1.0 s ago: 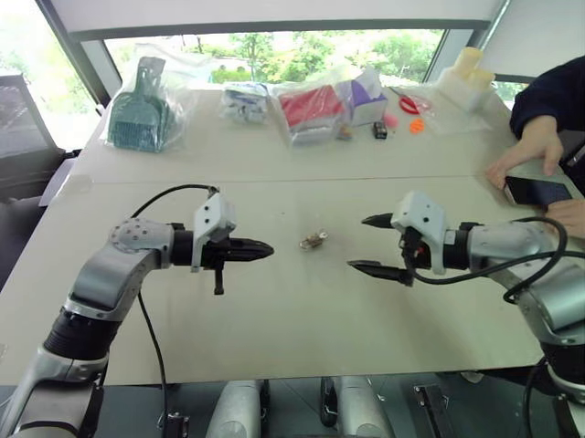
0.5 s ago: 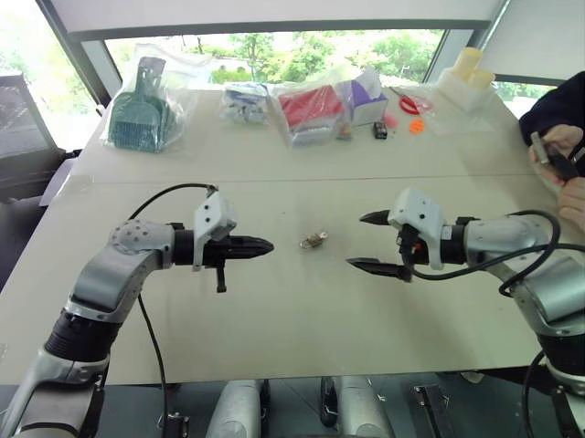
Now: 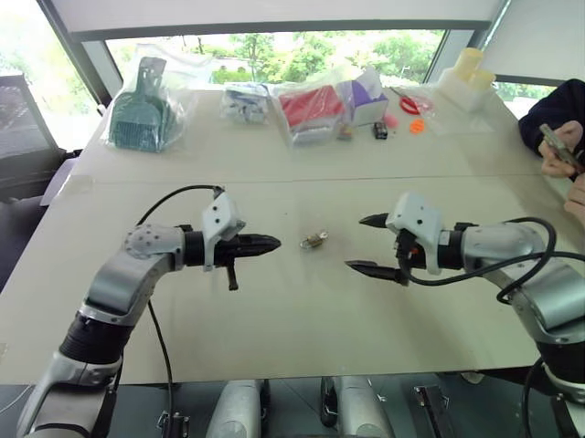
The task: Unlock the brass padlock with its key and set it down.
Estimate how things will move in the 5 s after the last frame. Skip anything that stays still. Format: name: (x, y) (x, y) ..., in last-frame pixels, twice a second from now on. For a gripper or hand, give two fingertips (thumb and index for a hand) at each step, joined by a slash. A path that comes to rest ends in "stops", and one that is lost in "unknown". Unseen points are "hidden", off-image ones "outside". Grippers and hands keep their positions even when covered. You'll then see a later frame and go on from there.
brass padlock: (313, 242) (313, 242) (313, 242) (314, 242) (297, 232) (279, 225) (284, 220) (285, 218) (286, 208) (283, 209) (281, 209)
small silver key: (323, 235) (323, 235) (323, 235) (326, 236) (312, 231) (296, 227) (302, 222) (303, 219) (305, 211) stops
left gripper: (281, 242)/(281, 245) (303, 231)/(315, 257) (314, 224)/(332, 255) (316, 226)/(326, 245) (305, 225)/(309, 237) (289, 218)/(291, 232) (294, 213)/(296, 227) (297, 210)/(298, 225) (298, 201)/(300, 215) (294, 200)/(296, 215) (294, 199)/(294, 216)
right gripper: (358, 222)/(345, 263) (357, 225)/(341, 265) (360, 224)/(340, 264) (360, 223)/(339, 261) (340, 213)/(324, 255) (315, 201)/(306, 248) (300, 213)/(299, 224) (300, 215)/(300, 221) (302, 209)/(302, 212) (306, 186)/(305, 223) (291, 184)/(293, 219)
hand on the left: (550, 138)/(572, 170) (558, 137)/(577, 170) (558, 141)/(577, 175) (562, 143)/(579, 175) (561, 142)/(577, 175) (560, 141)/(577, 174) (563, 141)/(580, 174) (561, 141)/(580, 175) (562, 137)/(581, 173) (553, 133)/(570, 167) (549, 134)/(570, 169)

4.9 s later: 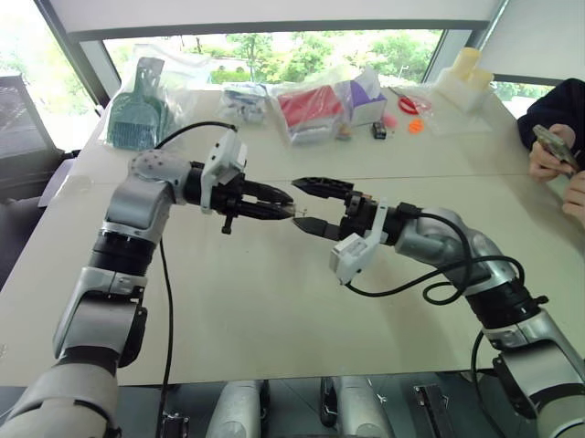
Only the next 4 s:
brass padlock: (282, 209) (281, 210) (281, 210) (283, 213) (286, 215) (287, 215) (289, 212) (305, 223) (307, 237)
small silver key: (301, 212) (301, 211) (301, 211) (302, 213) (304, 214) (305, 214) (307, 214) (320, 225) (319, 246)
left gripper: (293, 200)/(294, 214) (294, 195)/(294, 220) (295, 190)/(294, 226) (294, 183)/(292, 226) (285, 199)/(285, 211) (277, 216)/(277, 219) (278, 215)/(278, 218) (269, 237)/(269, 240) (268, 251)/(268, 254)
right gripper: (292, 183)/(292, 220) (291, 190)/(293, 218) (290, 197)/(294, 215) (290, 205)/(296, 215) (293, 207)/(299, 217) (293, 206)/(300, 217) (295, 207)/(301, 217) (311, 219)/(316, 228) (314, 218)/(321, 248)
hand on the left: (549, 133)/(570, 169) (547, 135)/(567, 170) (545, 137)/(564, 171) (543, 140)/(560, 172) (542, 141)/(558, 173) (543, 141)/(559, 173) (542, 141)/(559, 173) (539, 140)/(553, 172) (542, 143)/(558, 173)

